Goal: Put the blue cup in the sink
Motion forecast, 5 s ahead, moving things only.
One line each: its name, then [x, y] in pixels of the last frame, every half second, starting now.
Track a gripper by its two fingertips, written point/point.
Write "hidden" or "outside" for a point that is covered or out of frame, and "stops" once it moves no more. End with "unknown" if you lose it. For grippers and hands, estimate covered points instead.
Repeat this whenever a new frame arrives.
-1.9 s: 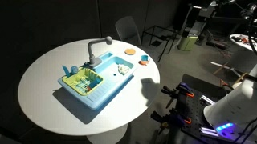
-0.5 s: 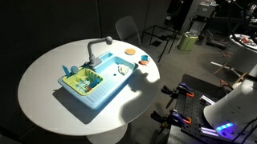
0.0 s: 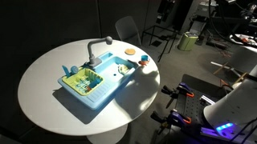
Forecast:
gripper: [164, 22]/[158, 24] [163, 24]/[157, 26] [163, 28]/[157, 30] [155, 33]/[149, 36] [154, 43]/[148, 46] [155, 47]/[149, 49] [154, 48]/[146, 49] [155, 50]/[146, 50] [156, 54]/[146, 53] stops

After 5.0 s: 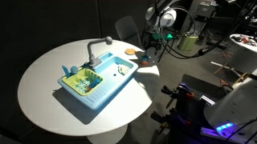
blue cup: [145, 58] [145, 58] [145, 58] [148, 58] [147, 56] [145, 56] [144, 57] [143, 55] [142, 53] [141, 50] [140, 46]
gripper: [155, 55]/[145, 55] [154, 55]/[145, 55] [154, 58]/[147, 58] [151, 59]/[150, 59] [151, 58]/[150, 58] [148, 56]/[146, 56] [150, 55]/[144, 56] [147, 56]/[147, 56] [147, 55]/[146, 55] [144, 49]/[143, 49] [143, 45]/[142, 45]

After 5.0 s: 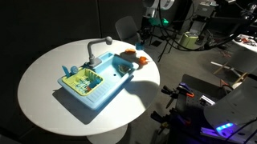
blue cup: [140, 46] [140, 48] [143, 56] [141, 58] [138, 59] [135, 60] [133, 58] [137, 59] [142, 63] [144, 66] [143, 66]
gripper: [143, 45]/[142, 45] [143, 45]/[143, 46] [145, 53]/[145, 53] [143, 55]/[142, 56] [140, 57]/[140, 57] [137, 57]/[136, 58] [133, 54]/[133, 54] [136, 54]/[135, 55] [143, 59]/[143, 59] [145, 62]/[145, 62] [145, 62]/[145, 62]

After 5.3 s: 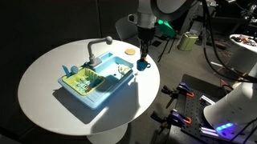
blue cup: [142, 65] [135, 68] [129, 74] [121, 72] [113, 71] [105, 67] [106, 68] [105, 68] [99, 69] [96, 70] [92, 71]
gripper: [143, 61]/[143, 62] [135, 64]/[135, 65] [129, 70]/[129, 70] [121, 67]/[121, 68] [112, 66]/[113, 67] [105, 61]/[105, 62] [106, 62]/[106, 63] [106, 62]/[106, 63] [99, 64]/[99, 65] [91, 66]/[91, 67] [91, 66]/[90, 67]

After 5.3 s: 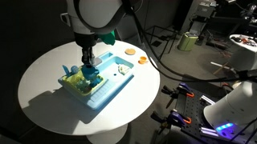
blue cup: [90, 72] [85, 83] [84, 85] stops
gripper: [90, 66]/[90, 67] [91, 66]/[91, 69] [92, 62]/[90, 72] [91, 62]/[89, 75] [95, 63]/[95, 77] [106, 70]/[105, 85] [117, 72]/[113, 88] [131, 70]/[125, 84] [141, 65]/[134, 76] [141, 64]/[134, 75] [146, 56]/[138, 66]

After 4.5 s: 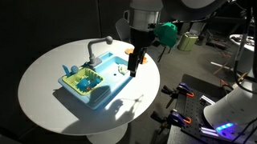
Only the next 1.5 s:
gripper: [141, 64]/[134, 76] [145, 56]/[137, 67] [149, 48]/[140, 57] [149, 43]/[140, 50]

